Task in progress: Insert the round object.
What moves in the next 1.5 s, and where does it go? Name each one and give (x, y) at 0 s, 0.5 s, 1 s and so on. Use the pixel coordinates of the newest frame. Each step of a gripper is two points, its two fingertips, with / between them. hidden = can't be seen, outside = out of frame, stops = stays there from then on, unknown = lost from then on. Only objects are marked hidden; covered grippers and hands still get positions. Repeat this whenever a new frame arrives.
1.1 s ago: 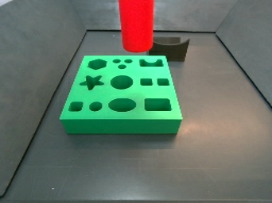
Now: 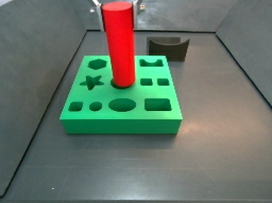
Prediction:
red cylinder: (121, 44) (118, 47) (119, 48) (122, 51)
gripper: (104, 31)/(135, 30) (102, 34)/(132, 33) (103, 35)/(133, 34) (107, 39)/(137, 38)

